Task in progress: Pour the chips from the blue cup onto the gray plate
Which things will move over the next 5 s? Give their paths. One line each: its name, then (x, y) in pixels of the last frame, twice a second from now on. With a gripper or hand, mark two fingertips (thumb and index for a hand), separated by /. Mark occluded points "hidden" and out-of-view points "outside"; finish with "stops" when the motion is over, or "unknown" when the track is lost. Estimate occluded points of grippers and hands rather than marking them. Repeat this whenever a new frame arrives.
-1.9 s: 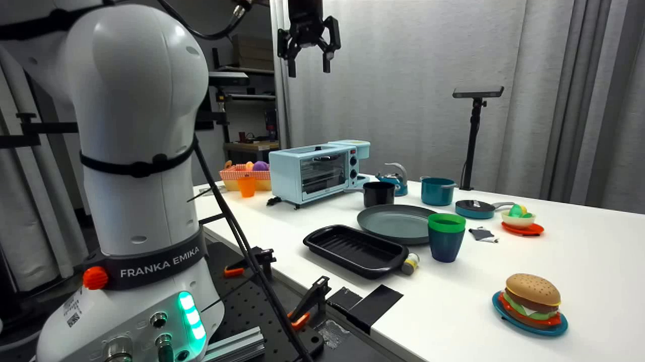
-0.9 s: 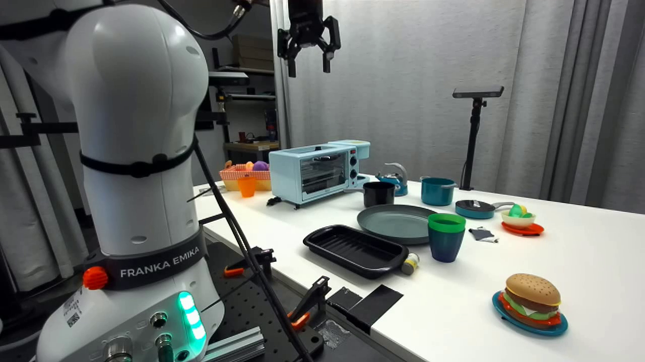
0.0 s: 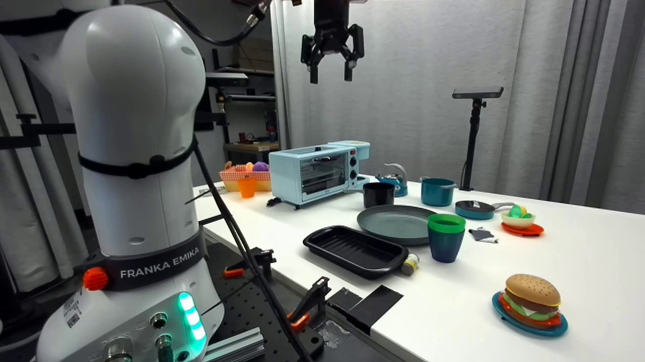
gripper: (349, 79)/(317, 82) (387, 86)/(355, 88) (406, 96)/(377, 94) (409, 103)/(388, 96) (410, 105)/(396, 97) (401, 111)/(394, 104) (393, 106)/(391, 101) (393, 111)/(392, 105) (401, 120)/(401, 113) (407, 132)/(409, 120) (411, 140)/(414, 127)

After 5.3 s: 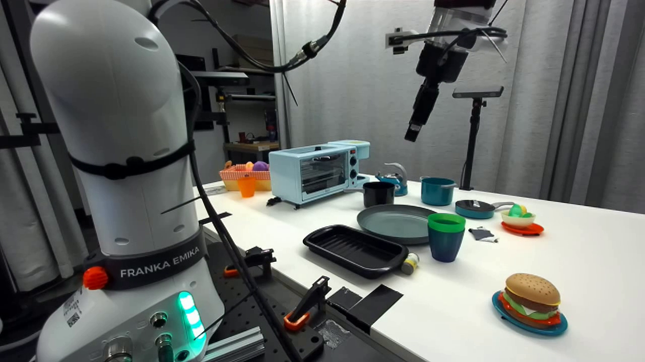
gripper: (411, 140)/(414, 127) (411, 140)/(414, 127) (411, 139)/(414, 125) (423, 127)/(425, 114) (442, 129)/(445, 118) (470, 135)/(476, 121) (483, 153)/(491, 139) (484, 170)/(492, 156) (483, 180)/(491, 166) stops

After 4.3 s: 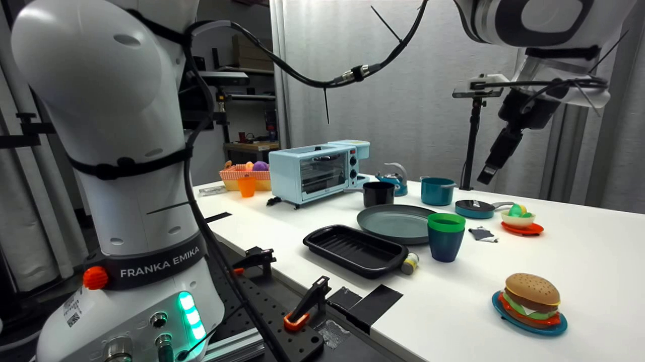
gripper: (484, 183)/(490, 169) (484, 183)/(490, 169) (479, 190)/(486, 176) (475, 210)/(483, 197) (467, 225)/(475, 212) (460, 232)/(467, 220) (453, 234)/(461, 222) (446, 234)/(454, 222) (443, 233)/(452, 223) stops

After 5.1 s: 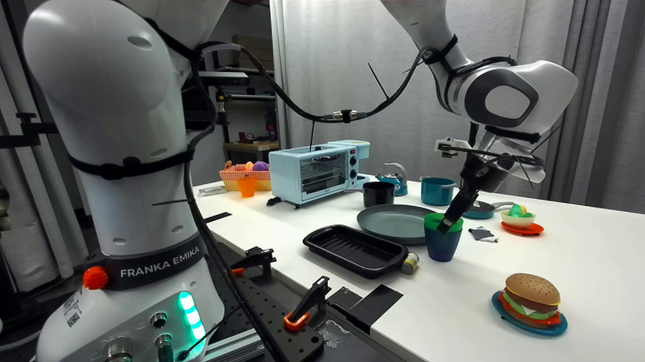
blue cup with green rim: (442, 237) (442, 237) (442, 230) (435, 224) (421, 216) (415, 198) (409, 197) (402, 201) (398, 201) (398, 197) (403, 191)
human hand: outside outside outside outside outside outside (4, 166)/(23, 172) (10, 156)/(42, 161) (15, 147)/(53, 151) (18, 138)/(52, 142) (9, 132)/(33, 135)
gripper: (442, 232)/(448, 223) (442, 232)/(448, 223) (441, 226)/(447, 216) (435, 220)/(439, 209) (420, 213)/(423, 202) (415, 194)/(417, 183) (409, 193)/(411, 183) (399, 199)/(399, 190) (397, 198)/(394, 189) (397, 196)/(391, 186) (404, 189)/(394, 177)

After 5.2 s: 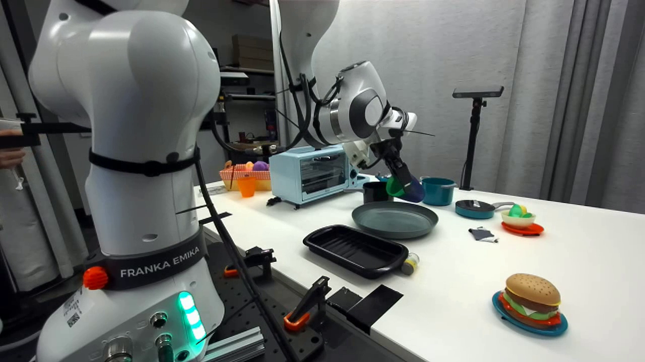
blue cup with green rim: (405, 188) (408, 188) (403, 176) (405, 160) (406, 144) (413, 134) (418, 138) (436, 138) (455, 146) (460, 167) (449, 184)
yellow chip: hidden (400, 192) (392, 183) (392, 202) (392, 222) (342, 233) (319, 242) stops
yellow chip: hidden hidden hidden hidden (387, 200) (364, 223) stops
yellow chip: hidden hidden hidden hidden (399, 172) (388, 226) stops
yellow chip: hidden hidden hidden hidden (401, 155) (416, 228) stops
human hand: (4, 130)/(24, 133) (5, 125)/(23, 129) (2, 116)/(19, 120) outside outside outside (1, 118)/(12, 127) outside outside outside outside
gripper: (406, 189)/(396, 176) (410, 192)/(396, 179) (406, 178)/(389, 167) (408, 161)/(389, 150) (414, 148)/(393, 138) (418, 136)/(396, 127) (425, 140)/(402, 132) (441, 137)/(416, 133) (465, 141)/(438, 140) (468, 167)/(443, 166) (456, 180)/(433, 175)

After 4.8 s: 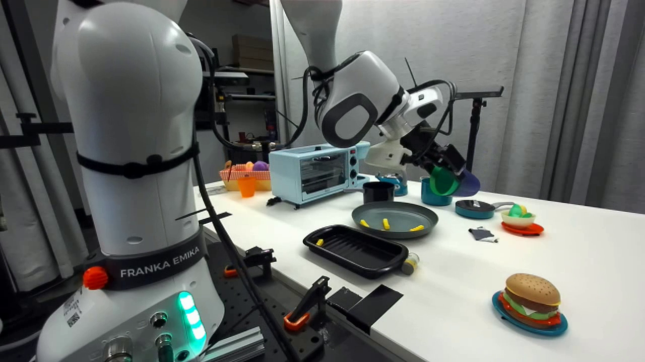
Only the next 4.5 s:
blue cup with green rim: (453, 182) (443, 188) (437, 206) (438, 203) (438, 178) (439, 169) (440, 162) (444, 158) (463, 167) (478, 181)
gripper: (460, 178)/(436, 174) (449, 186)/(427, 178) (443, 208)/(424, 195) (445, 203)/(429, 191) (446, 174)/(432, 167) (431, 151)/(422, 146) (434, 146)/(429, 139) (445, 151)/(444, 143) (463, 160)/(464, 151) (482, 175)/(484, 165)

